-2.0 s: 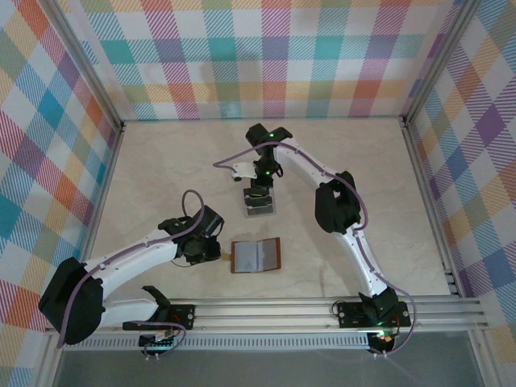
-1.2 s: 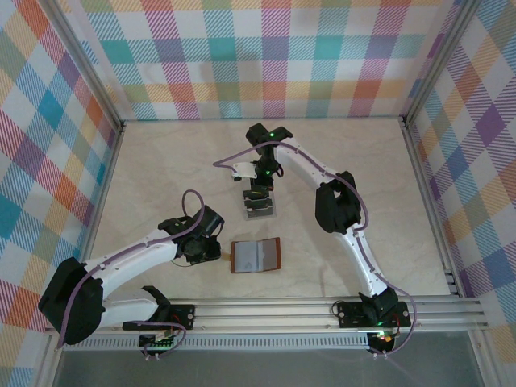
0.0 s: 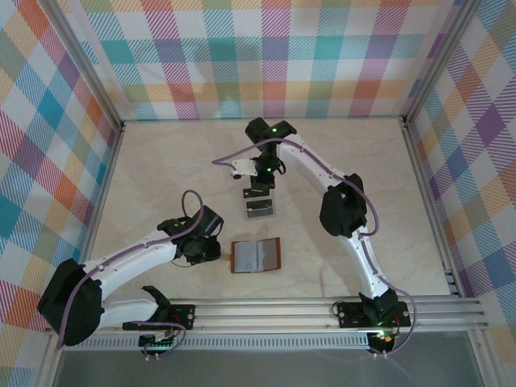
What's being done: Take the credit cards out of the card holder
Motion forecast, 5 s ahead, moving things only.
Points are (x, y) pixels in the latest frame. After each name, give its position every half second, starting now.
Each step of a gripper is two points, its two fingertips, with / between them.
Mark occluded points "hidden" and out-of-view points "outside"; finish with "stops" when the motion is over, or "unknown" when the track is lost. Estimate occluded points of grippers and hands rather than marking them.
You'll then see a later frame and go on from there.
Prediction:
black credit card: (256, 193) (258, 198) (259, 204) stops
robot's left gripper: (209, 255)/(215, 253) (209, 256)/(215, 254) (209, 255)/(215, 254) (209, 255)/(215, 254) (209, 255)/(215, 254) (209, 256)/(215, 255) (210, 254)/(216, 253) (216, 248)/(222, 247) (223, 246)/(228, 244) (229, 245)/(233, 244) (229, 251)/(232, 250)
robot's right gripper: (254, 189)/(254, 189) (256, 192)/(256, 192) (258, 202)/(258, 201) (256, 198)/(256, 198) (256, 197)/(256, 197) (256, 205)/(256, 203) (256, 201)/(256, 195) (261, 195)/(265, 188) (257, 220)/(264, 218) (254, 228)/(260, 229) (252, 239)/(257, 240)

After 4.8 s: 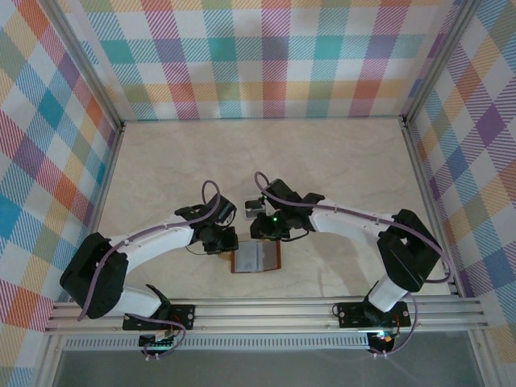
robot's left gripper: (230, 248)/(234, 247) (226, 255)/(228, 254) (224, 256)/(227, 256) stops
robot's right gripper: (252, 236)/(258, 237) (250, 246)/(254, 247) (239, 251)/(243, 251) (237, 254)/(241, 254) (244, 252)/(251, 252) (244, 251)/(246, 251) (238, 255)/(239, 255) (244, 254)/(251, 255) (252, 253)/(265, 254) (261, 255)/(275, 255) (273, 257)/(283, 257)

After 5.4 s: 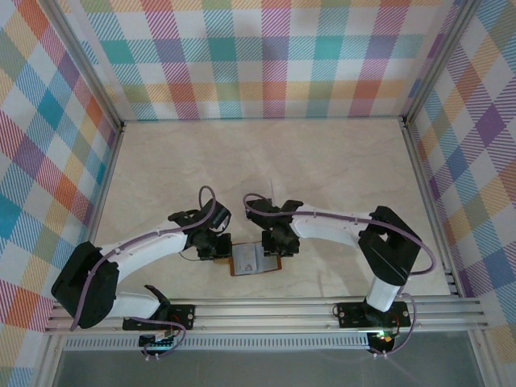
white credit card: (245, 258) (245, 258) (245, 258) (246, 258) (247, 258) (248, 258) (247, 258) (245, 258) (244, 258) (248, 258) (256, 256)
robot's right gripper: (271, 253)/(282, 253) (254, 246)/(260, 247) (250, 254)/(255, 254) (251, 256)/(255, 257) (252, 254)/(258, 255) (253, 250)/(259, 252) (253, 254)/(258, 255) (249, 255)/(254, 256) (250, 255)/(252, 256) (255, 253)/(256, 254) (265, 251)/(266, 251)

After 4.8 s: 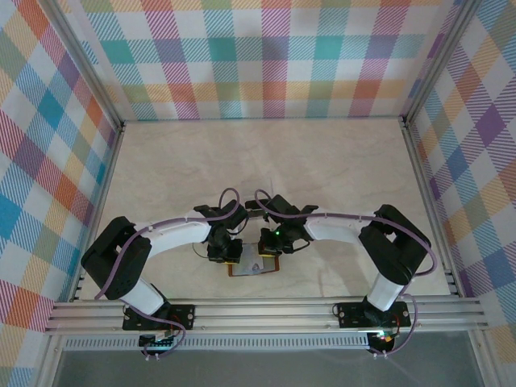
white credit card: (252, 257) (262, 255) (260, 253) (263, 247) (267, 241) (272, 224) hidden hidden hidden hidden hidden
robot's left gripper: (231, 262)/(235, 262) (231, 262)/(235, 262) (231, 262)/(235, 262) (230, 261)/(235, 262) (227, 255)/(233, 255) (220, 240)/(226, 239) (215, 242)/(221, 241) stops
robot's right gripper: (261, 253)/(262, 253) (268, 251)/(269, 251) (261, 250)/(265, 251) (262, 250)/(263, 250) (269, 239)/(269, 240) (273, 217)/(274, 217) (271, 202)/(271, 201) (259, 189)/(259, 189) (257, 192)/(257, 192) (259, 196)/(259, 195) (257, 187)/(256, 179)

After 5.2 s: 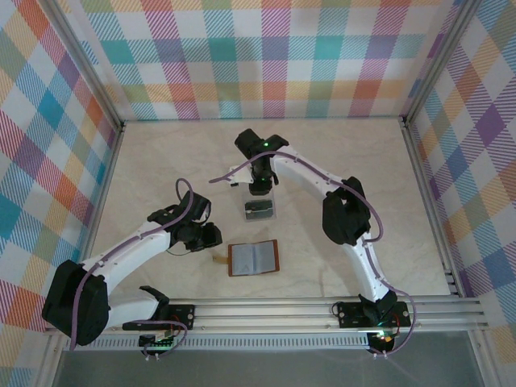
robot's left gripper: (212, 242)/(218, 241) (211, 243)/(218, 241) (211, 244)/(217, 243) (211, 244)/(217, 243) (211, 244)/(217, 243) (211, 245)/(217, 243) (211, 245)/(217, 243) (211, 245)/(217, 243) (215, 247)/(220, 245) (223, 248)/(227, 247) (229, 251)/(230, 251)
robot's right gripper: (257, 191)/(257, 182) (260, 201)/(259, 190) (257, 192)/(257, 181) (259, 200)/(258, 188) (260, 198)/(260, 186) (257, 190)/(257, 177) (255, 182)/(255, 168) (255, 187)/(256, 173) (254, 185)/(258, 171) (256, 208)/(267, 204) (254, 238)/(261, 240)

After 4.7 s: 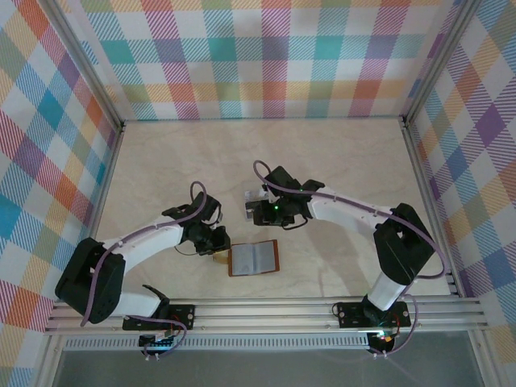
robot's left gripper: (225, 249)/(228, 248) (229, 253)/(230, 253) (229, 257)/(229, 256) (229, 257)/(230, 256) (229, 257)/(230, 257) (229, 257)/(230, 257) (229, 257)/(230, 257) (229, 256)/(230, 256) (228, 258)/(229, 258) (232, 256)/(233, 256) (239, 260)/(240, 260)
robot's right gripper: (257, 221)/(267, 222) (247, 242)/(253, 243) (237, 251)/(241, 252) (234, 256)/(236, 257) (237, 259)/(242, 260) (239, 258)/(250, 259) (250, 257)/(265, 256) (255, 254)/(271, 253) (266, 259)/(282, 257) (269, 257)/(282, 256) (259, 253)/(266, 253)

